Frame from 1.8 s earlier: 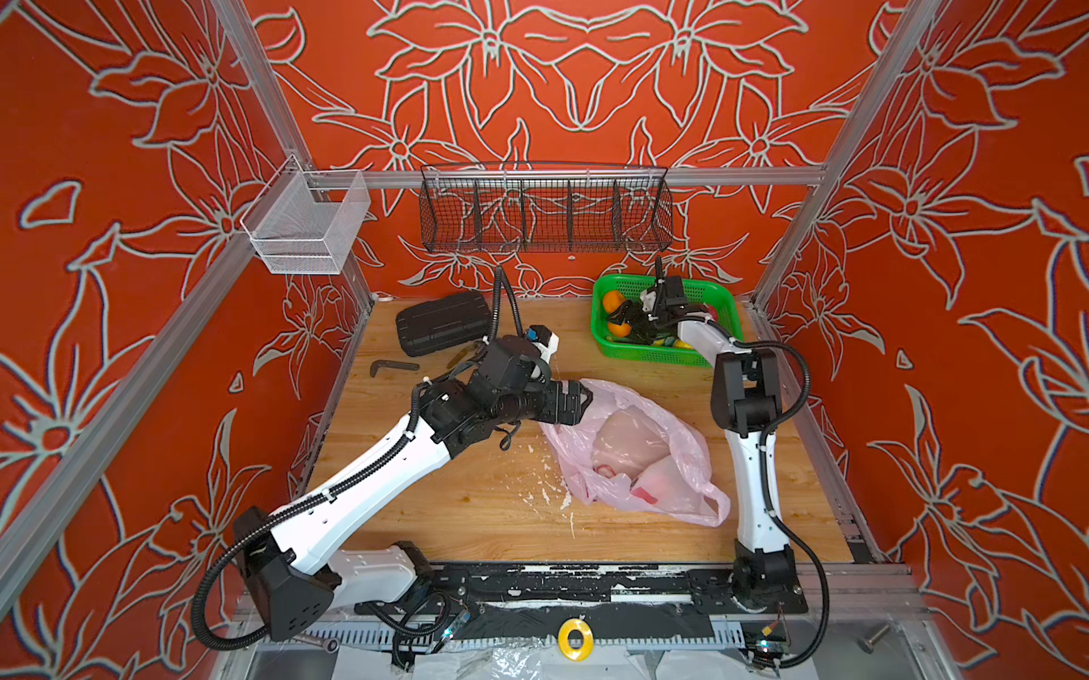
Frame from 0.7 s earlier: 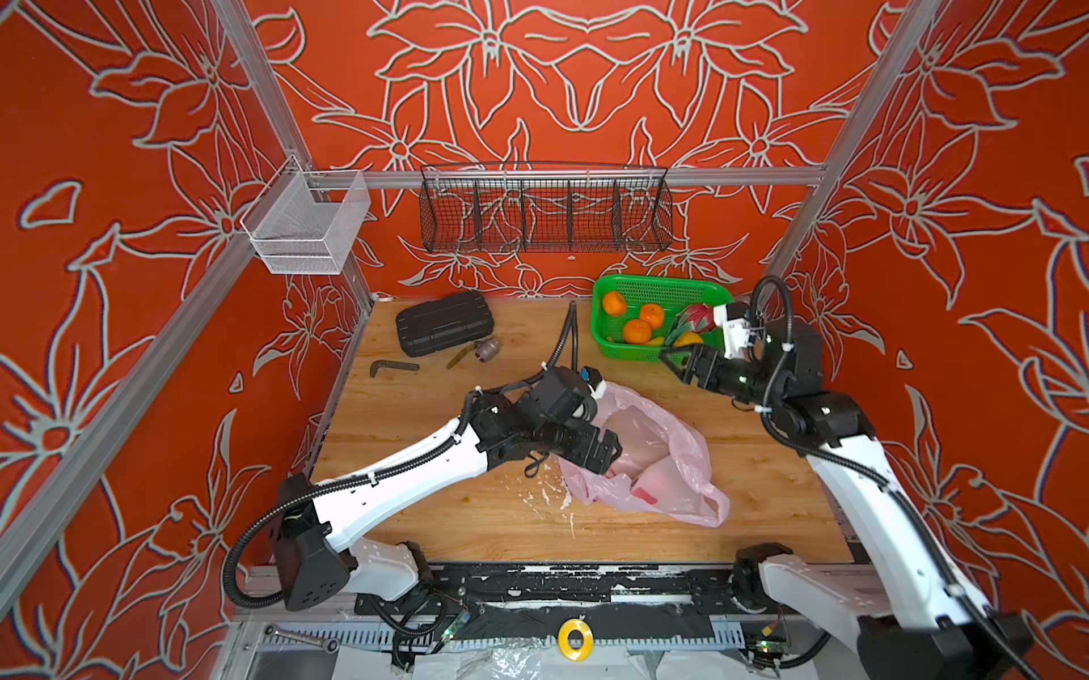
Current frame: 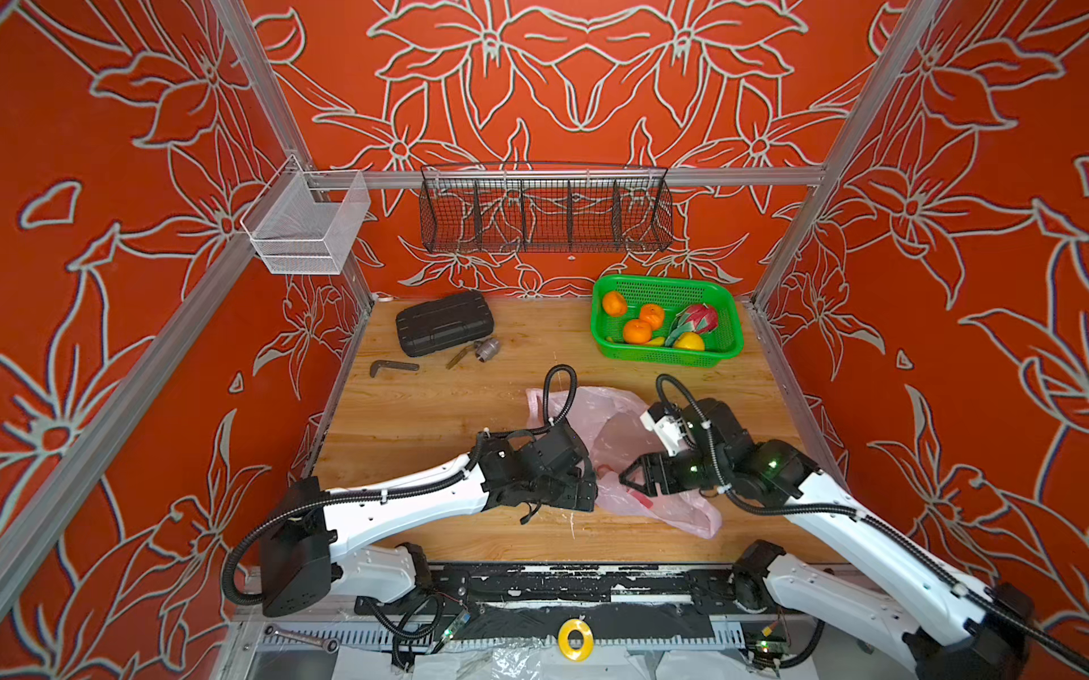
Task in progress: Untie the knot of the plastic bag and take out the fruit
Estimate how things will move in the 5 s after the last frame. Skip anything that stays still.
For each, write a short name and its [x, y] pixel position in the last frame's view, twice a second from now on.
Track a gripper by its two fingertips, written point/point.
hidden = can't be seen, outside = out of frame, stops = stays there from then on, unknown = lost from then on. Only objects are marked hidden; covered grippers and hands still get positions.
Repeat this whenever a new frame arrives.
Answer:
pink plastic bag: [623, 457] [617, 457] [616, 460] [620, 456] [626, 448] [631, 440] [636, 429] [642, 420] stops
left gripper: [592, 505]/[596, 491] [584, 518]/[588, 507] [581, 518]/[587, 508] [571, 474]/[576, 463] [572, 417]/[575, 407] [578, 409]/[583, 402] [579, 424]/[587, 418] [582, 438]/[591, 432] [590, 449]/[597, 441] [581, 437]/[587, 422] [563, 427]/[571, 407]
right gripper: [621, 476]/[643, 495] [617, 496]/[638, 513] [601, 461]/[616, 482] [597, 438]/[607, 459] [601, 431]/[608, 452] [603, 422]/[609, 442] [605, 409]/[610, 429] [611, 402]/[616, 420] [616, 407]/[623, 425] [611, 407]/[618, 427] [603, 406]/[610, 428]

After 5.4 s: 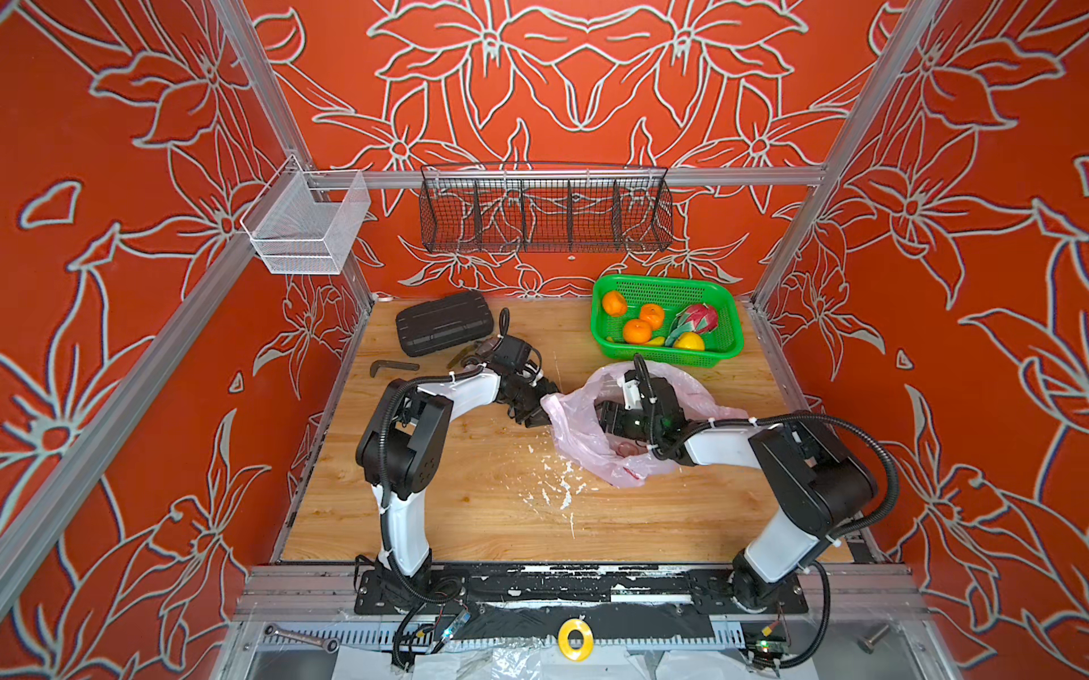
green pear: hidden hidden [587, 406] [585, 406] [584, 405] [582, 405] [591, 415] [600, 424] [628, 399] [661, 341] [676, 320]
left gripper: [548, 420]/[558, 394] [546, 423]/[558, 396] [538, 427]/[556, 399] [537, 427]/[556, 399] [535, 427]/[555, 399] [534, 427]/[555, 399] [533, 425]/[555, 398] [531, 424]/[555, 397] [545, 406]/[560, 388] [562, 383]/[569, 370] [582, 384]/[590, 369]
right gripper: [597, 405]/[604, 428] [577, 405]/[590, 427] [596, 406]/[587, 425] [590, 402]/[583, 421] [585, 397]/[579, 417] [580, 393]/[575, 413] [589, 403]/[585, 424] [599, 414]/[595, 436] [622, 392]/[625, 415] [652, 336]/[658, 359] [669, 313]/[674, 334]

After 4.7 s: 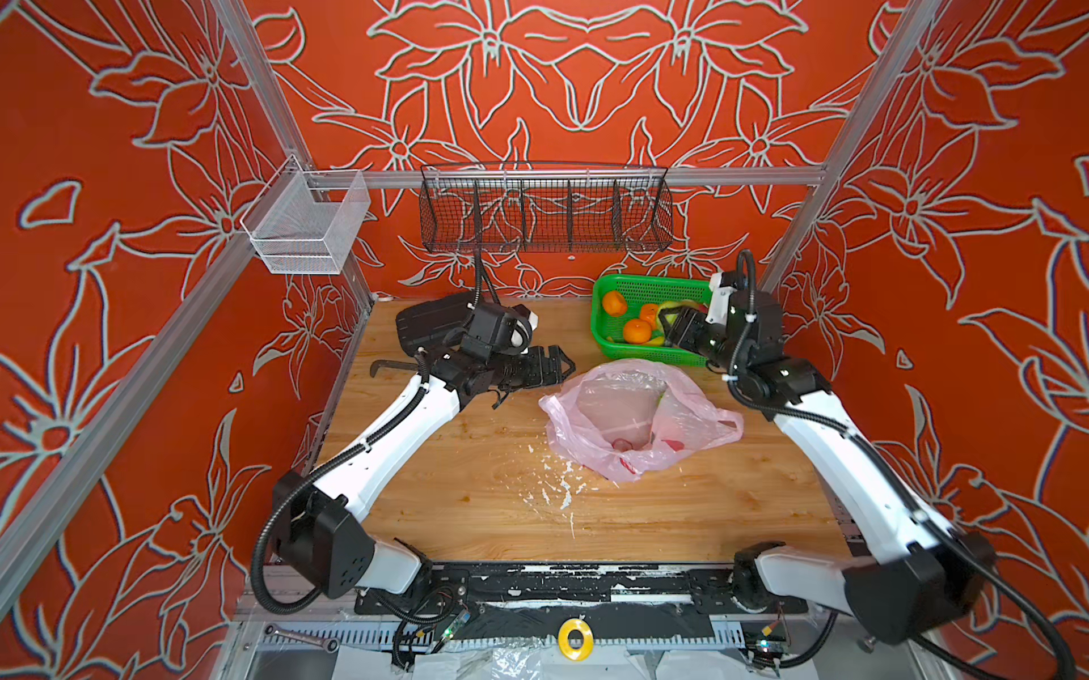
pink plastic bag: [635, 418] [635, 418] [633, 428] [631, 428] [632, 434] [634, 440] [635, 445] [630, 448] [625, 451] [613, 458] [619, 462]
orange: hidden hidden hidden hidden hidden hidden hidden hidden [653, 437] [634, 439] [621, 436]
left gripper: [567, 376]/[573, 362] [592, 389]/[601, 374] [584, 464]/[590, 450] [567, 456]/[575, 444] [599, 472]/[609, 460] [631, 488]/[643, 477] [664, 505]/[677, 493] [649, 469]/[662, 457] [635, 433]/[646, 421] [601, 429]/[612, 416] [585, 460]/[596, 448]
right gripper: [664, 311]/[669, 333] [672, 314]/[677, 335] [657, 316]/[670, 338] [655, 316]/[669, 337] [666, 352]/[676, 372] [678, 389]/[682, 407] [689, 425]/[689, 442] [680, 433]/[681, 453] [671, 441]/[672, 463] [652, 444]/[655, 467] [642, 422]/[646, 446]

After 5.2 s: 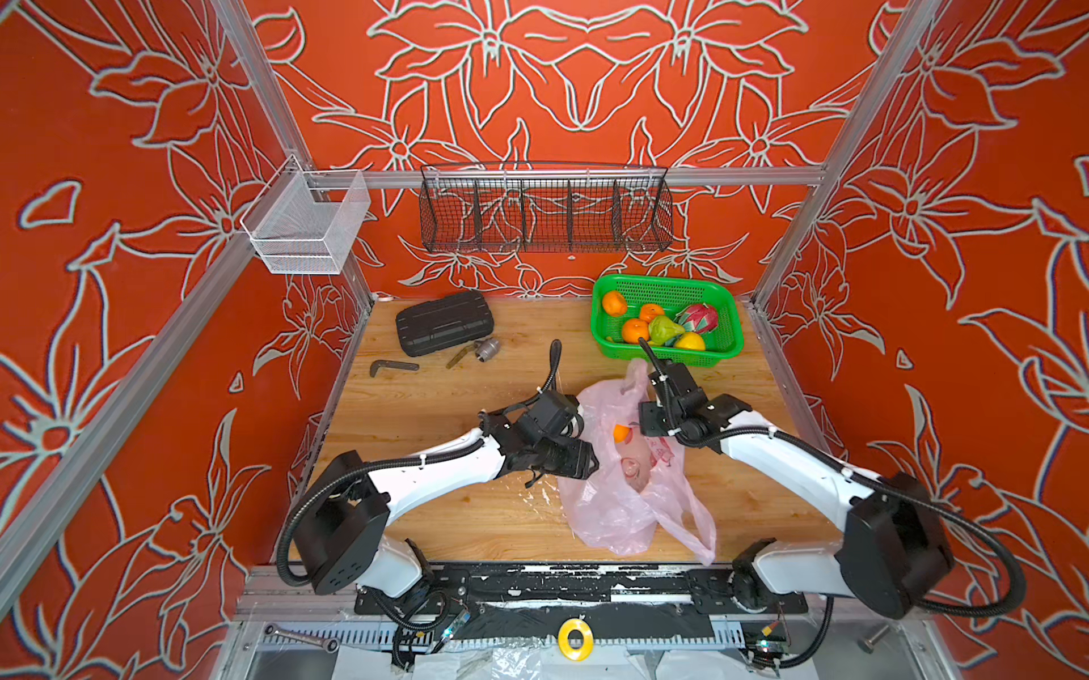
left gripper: [587, 476]/[597, 464] [585, 424]/[592, 411] [574, 425]/[583, 416] [559, 456]/[566, 447] [564, 476]/[573, 466] [559, 456]/[567, 442] [551, 413]/[558, 400] [567, 422]/[575, 413] [568, 432]/[577, 425] [567, 434]/[576, 427] [573, 426]/[582, 419]
right gripper: [642, 408]/[645, 432] [634, 406]/[643, 427] [618, 438]/[623, 460] [608, 440]/[608, 457] [597, 424]/[599, 446] [594, 423]/[598, 444] [598, 436]/[606, 456] [607, 445]/[618, 465] [611, 447]/[621, 466] [607, 437]/[610, 454] [597, 419]/[594, 435]

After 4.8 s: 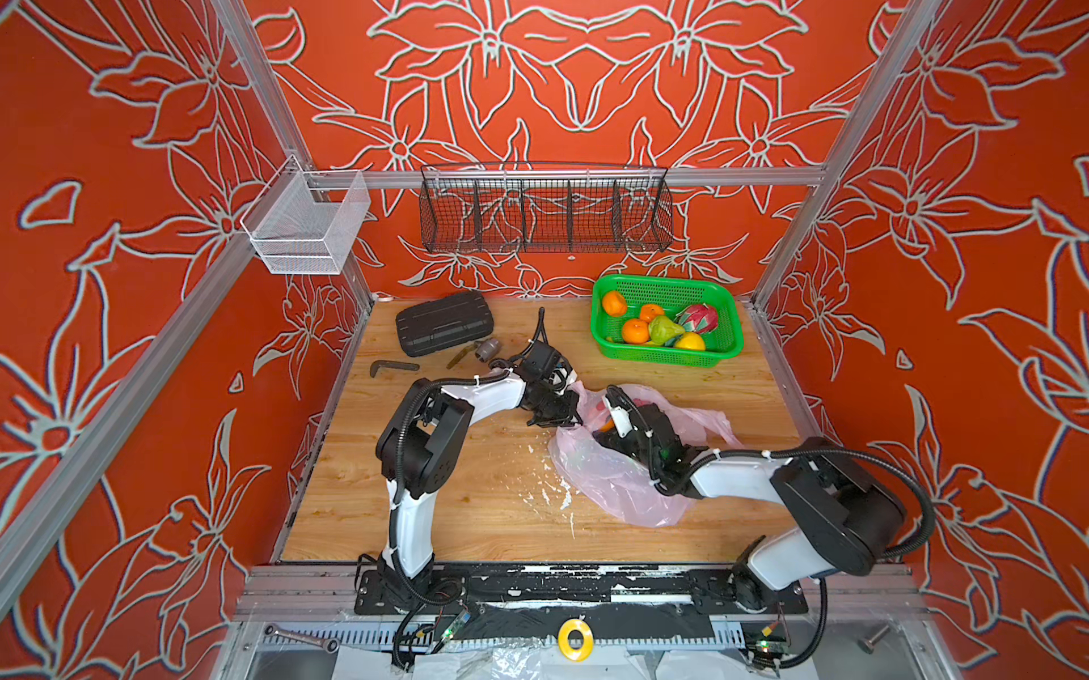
pink plastic bag: [640, 452] [636, 439] [629, 435] stops
orange: [604, 430] hidden hidden hidden [635, 352] [666, 302] [632, 310] [611, 321] [614, 330] stops
left gripper: [573, 427]/[582, 420] [573, 425]/[582, 416] [572, 413]/[581, 405] [571, 401]/[581, 393] [570, 381]/[580, 371] [568, 357]/[577, 343] [560, 365]/[567, 352] [551, 377]/[557, 363] [558, 397]/[564, 383] [572, 398]/[584, 386] [552, 428]/[571, 419]
right gripper: [601, 425]/[596, 440] [592, 410]/[590, 427] [598, 395]/[601, 415] [604, 381]/[611, 403] [627, 345]/[636, 369] [661, 292]/[667, 316] [628, 299]/[639, 321] [609, 306]/[624, 330] [623, 308]/[641, 335] [628, 308]/[646, 332] [609, 350]/[623, 367]

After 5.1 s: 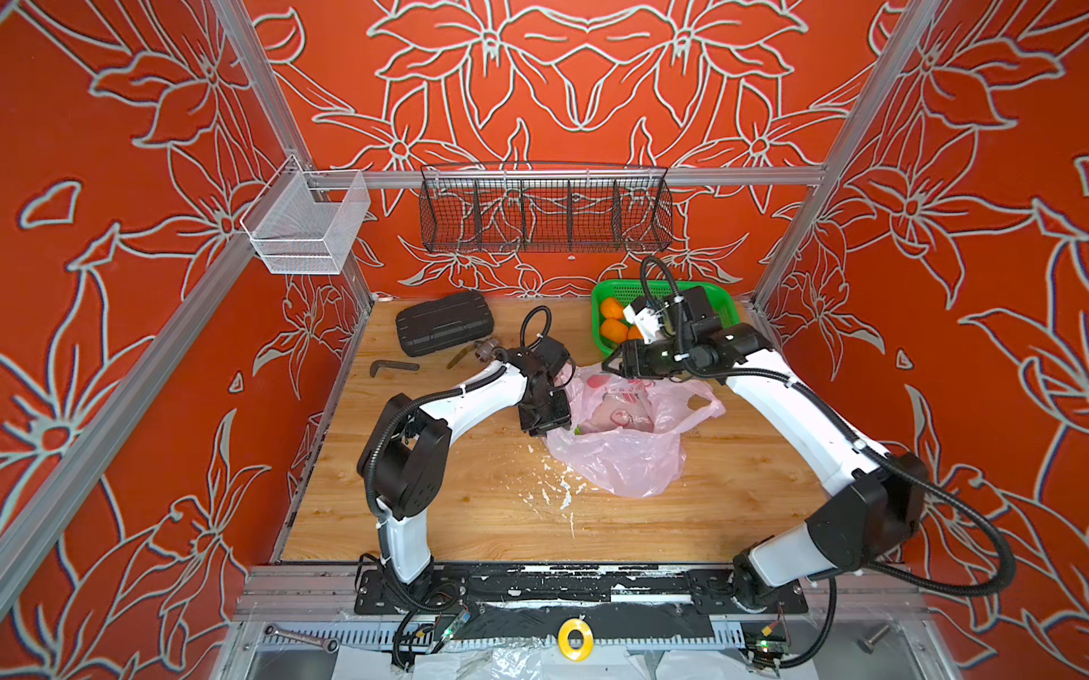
pink plastic bag: [628, 428] [624, 430] [626, 430] [625, 430] [623, 430] [624, 432] [623, 433] [617, 432] [606, 428] stops
round green fruit: [578, 435] [580, 442] hidden hidden hidden hidden hidden [589, 427] [596, 421] [595, 397] [604, 374]
left gripper: [546, 435]/[567, 427] [543, 447]/[565, 439] [544, 449]/[567, 440] [531, 438]/[553, 426] [518, 427]/[539, 411] [524, 435]/[544, 419] [531, 438]/[548, 423] [522, 435]/[541, 419] [516, 433]/[534, 418] [517, 429]/[536, 413] [519, 425]/[539, 408]
right gripper: [604, 360]/[618, 376] [609, 423]/[609, 440] [585, 430]/[597, 445] [583, 429]/[596, 445] [581, 429]/[596, 445] [579, 428]/[595, 447] [575, 426]/[590, 444] [579, 422]/[593, 440] [590, 411]/[603, 433] [587, 383]/[602, 410] [596, 359]/[613, 388]

